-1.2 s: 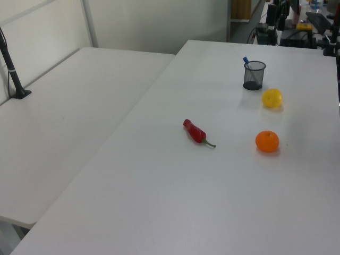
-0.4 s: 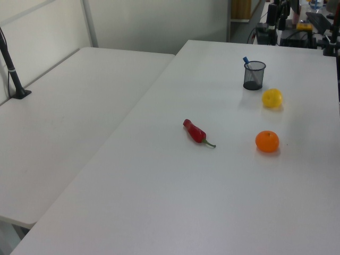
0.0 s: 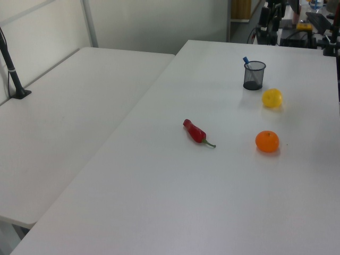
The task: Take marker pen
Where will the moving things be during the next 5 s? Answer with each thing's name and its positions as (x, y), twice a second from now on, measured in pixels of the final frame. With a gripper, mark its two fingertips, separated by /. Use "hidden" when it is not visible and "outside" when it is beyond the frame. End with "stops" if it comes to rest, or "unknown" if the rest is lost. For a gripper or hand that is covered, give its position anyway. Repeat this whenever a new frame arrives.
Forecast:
blue and white marker pen: (251, 72) (251, 72) (251, 72) (251, 72) (252, 71) (253, 70) (248, 57) (248, 38) (255, 35) (264, 57) (269, 84)
gripper: (275, 32)/(264, 38) (270, 35)/(258, 41) (261, 39)/(249, 46) (256, 53)/(246, 59) (250, 59)/(245, 62) (249, 59)/(247, 60) (242, 44)/(240, 45) (246, 21)/(243, 22) (250, 18)/(248, 19) (253, 42)/(252, 43) (255, 83)/(254, 84)

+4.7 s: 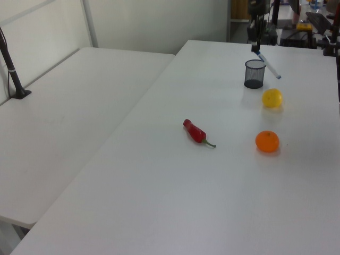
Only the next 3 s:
blue and white marker pen: (268, 64) (270, 94) (271, 116) (270, 122) stops
gripper: (256, 51)/(254, 52) (255, 92)/(254, 94) (256, 110)/(255, 112) (255, 107)/(252, 116) (254, 77)/(248, 89) (262, 48)/(253, 58) (277, 40)/(268, 49)

